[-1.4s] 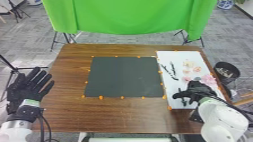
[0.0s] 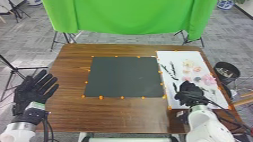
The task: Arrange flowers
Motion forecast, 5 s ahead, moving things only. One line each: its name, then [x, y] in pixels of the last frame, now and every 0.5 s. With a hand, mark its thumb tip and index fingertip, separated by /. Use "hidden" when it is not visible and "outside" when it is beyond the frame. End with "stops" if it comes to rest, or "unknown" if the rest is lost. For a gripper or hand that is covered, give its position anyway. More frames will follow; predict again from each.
straight dark green sprig: [177, 91] [159, 81] [130, 78] [108, 83] [104, 86] stops
left hand: [58, 85]/[56, 78] [41, 83]/[39, 76] [41, 83]/[39, 76] [51, 80]/[49, 74] [56, 78]/[54, 71] [57, 78]/[55, 71] [53, 78]/[51, 72] [48, 79]/[45, 73] [44, 81]/[40, 74] [43, 83]/[38, 77] [42, 85]/[37, 79]
right hand: [176, 97]/[181, 90] [158, 86]/[162, 81] [130, 82]/[133, 78] [110, 87]/[112, 83] [105, 91]/[107, 85] [101, 89]/[105, 83] [124, 83]/[130, 75] [154, 76]/[164, 67] [181, 76]/[194, 66] [199, 98]/[209, 92] [201, 97]/[206, 93]

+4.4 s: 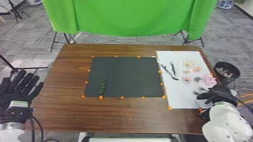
three-branched leafy sprig: [206, 96] [207, 96] [199, 79] [162, 69] [130, 68] [123, 78] [119, 84] [117, 87] stops
left hand: [43, 83]/[38, 77] [43, 86]/[37, 79] [42, 85]/[36, 78] [44, 84]/[39, 78] [51, 79]/[47, 72] [60, 76]/[57, 69] [60, 77]/[56, 69] [56, 78]/[52, 71] [52, 79]/[47, 72] [51, 81]/[48, 74] [53, 84]/[50, 77]
right hand: [197, 97]/[209, 90] [204, 101]/[208, 97] [191, 82]/[198, 78] [157, 65]/[163, 63] [127, 71]/[132, 67] [120, 81]/[125, 77] [118, 86]/[122, 82] [117, 86]/[123, 81] [115, 82]/[125, 75] [123, 89]/[127, 81] [121, 92]/[123, 84]

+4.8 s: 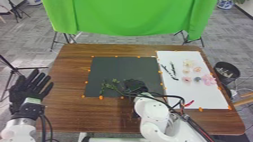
forked dark green sprig: [170, 71] [170, 71] [170, 71] [170, 71] [170, 71] [170, 71] hidden [169, 72] [168, 73] [165, 73] [158, 72]
left hand: [53, 83]/[49, 77] [54, 85]/[51, 78] [53, 86]/[49, 80] [61, 83]/[57, 77] [64, 79]/[61, 72] [64, 80]/[61, 73] [64, 82]/[60, 75] [64, 83]/[60, 76] [65, 83]/[61, 76] stops
right hand: [123, 91]/[125, 82] [118, 93]/[119, 86] [134, 86]/[137, 74] [155, 73]/[167, 62] [163, 78]/[170, 70] [166, 77]/[169, 70] [163, 75]/[168, 70] [162, 74]/[168, 70] [162, 76]/[168, 72] [160, 77]/[165, 73] [153, 77]/[158, 73]

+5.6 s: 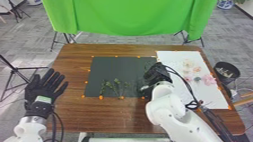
forked dark green sprig: [150, 71] [146, 81] [142, 86] stops
small pink flower: [187, 80] [187, 80] [187, 80] [187, 80] [187, 80] [187, 80] [186, 85] [176, 75] [121, 69] [106, 79] [101, 84]
left hand: [67, 82]/[63, 76] [69, 83]/[66, 75] [70, 83]/[67, 76] [69, 84]/[66, 76] [70, 81]/[67, 74] [70, 81]/[67, 74] [70, 82]/[66, 75] [70, 82]/[66, 75] [70, 86]/[66, 78] [74, 83]/[71, 76] [75, 82]/[73, 75]
right hand: [144, 77]/[149, 73] [142, 84]/[146, 80] [140, 87]/[144, 83] [139, 87]/[148, 79] [170, 80]/[177, 68] [187, 82]/[189, 72] [186, 86]/[188, 81] [178, 76]/[176, 72] [123, 71]/[121, 65] [107, 79]/[106, 73] [101, 83]/[100, 77]

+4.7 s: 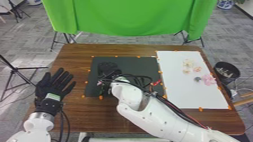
small pink flower: [100, 83] [101, 85] [97, 82] [93, 86] stops
small blue-grey flower: [198, 79] [198, 79] [198, 79] [198, 79] hidden hidden hidden hidden hidden [120, 54] [114, 63]
left hand: [75, 82]/[72, 75] [75, 82]/[73, 75] [75, 82]/[72, 75] [74, 82]/[71, 75] [69, 82]/[66, 75] [64, 82]/[60, 76] [65, 84]/[61, 77] [66, 86]/[62, 78] [68, 85]/[64, 78] [70, 84]/[66, 77] [70, 81]/[67, 74]
right hand: [101, 82]/[100, 77] [102, 84]/[100, 78] [99, 82]/[98, 76] [98, 82]/[96, 73] [143, 77]/[144, 68] [187, 72]/[193, 63] [193, 82]/[196, 74] [195, 85]/[196, 79] [158, 71]/[158, 65] [122, 58]/[121, 52] [115, 66]/[113, 60]

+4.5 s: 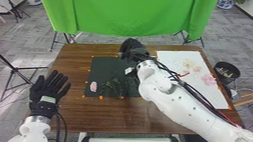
small blue-grey flower: [120, 54] [114, 63] [108, 71] hidden hidden hidden hidden [106, 78] stops
left hand: [70, 84]/[66, 77] [70, 81]/[67, 74] [71, 79]/[68, 72] [70, 78]/[67, 71] [70, 78]/[66, 72] [70, 80]/[66, 73] [70, 80]/[66, 73] [69, 81]/[66, 74] [68, 81]/[65, 74] [65, 82]/[62, 75] [64, 83]/[61, 76]
right hand: [122, 58]/[121, 52] [115, 66]/[113, 60] [108, 73]/[106, 68] [105, 77]/[103, 71] [105, 77]/[103, 71] [106, 77]/[104, 72] [106, 78]/[104, 72] [106, 78]/[104, 70] [116, 72]/[114, 62] [164, 62]/[168, 51] [202, 81]/[206, 72]

